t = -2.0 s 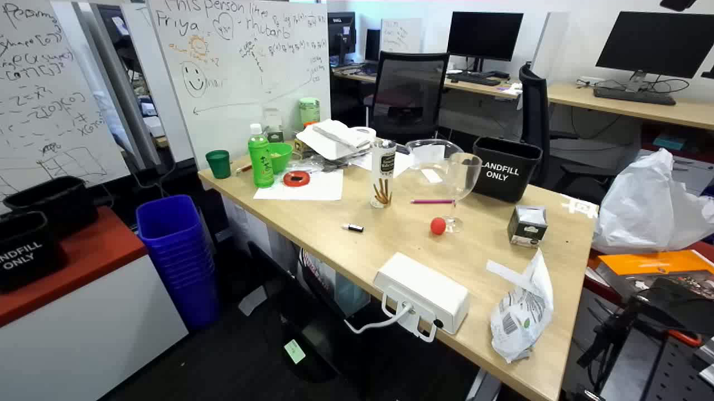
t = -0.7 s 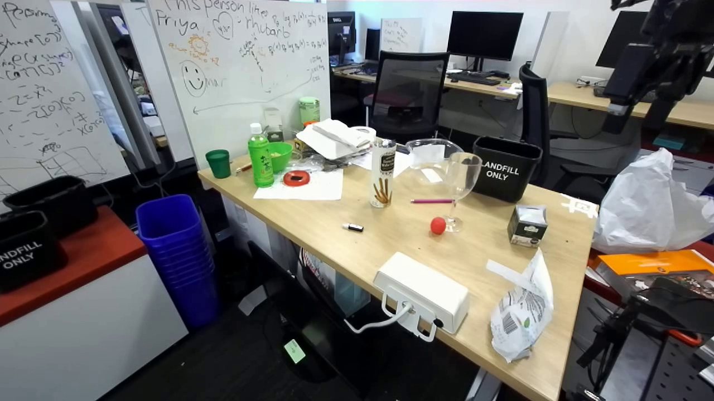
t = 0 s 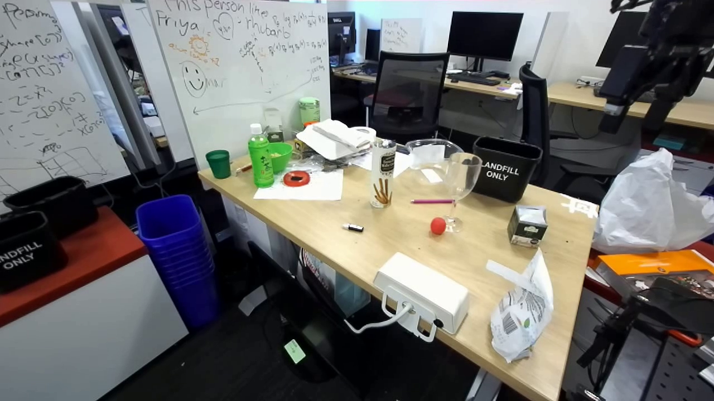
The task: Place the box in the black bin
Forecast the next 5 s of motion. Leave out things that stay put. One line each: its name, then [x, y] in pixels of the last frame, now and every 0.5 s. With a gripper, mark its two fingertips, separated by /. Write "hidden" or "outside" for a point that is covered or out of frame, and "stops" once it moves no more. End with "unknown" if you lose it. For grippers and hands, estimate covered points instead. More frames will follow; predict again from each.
gripper: [645, 125]/[607, 131] [620, 163]/[575, 156] [601, 168]/[558, 157] [599, 168]/[557, 157] [591, 194]/[548, 182] [576, 215]/[536, 201] [565, 218]/[528, 205] [556, 216]/[520, 203] [553, 218]/[518, 205] [551, 213]/[515, 202] [555, 212]/[519, 207]

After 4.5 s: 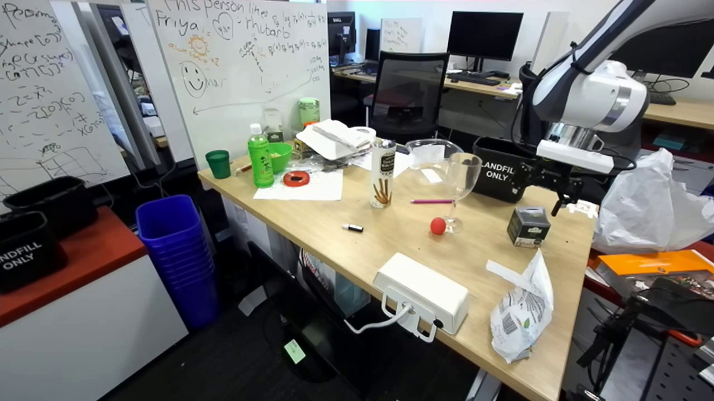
small dark green box: [529, 227] [529, 227] [529, 227] [529, 227] [528, 227] [526, 225] [523, 204] [517, 156] [511, 113] [511, 102] [513, 125]
gripper: [552, 213]/[516, 203] [554, 212]/[519, 207] [550, 214]/[516, 212] [550, 215]/[517, 214] [553, 222]/[519, 221] [539, 219]/[518, 218] [534, 202]/[521, 200] [531, 150]/[520, 146] [522, 106]/[513, 99] [525, 93]/[516, 86] [529, 122]/[520, 116]

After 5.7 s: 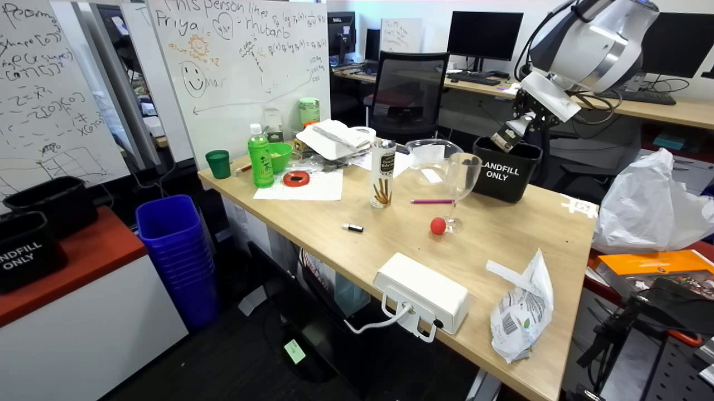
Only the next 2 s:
small dark green box: [509, 135] [519, 154] [518, 159] stops
gripper: [523, 132]/[514, 124] [529, 136]/[508, 119] [529, 136]/[508, 119] [530, 137]/[508, 118] [535, 142]/[508, 124]

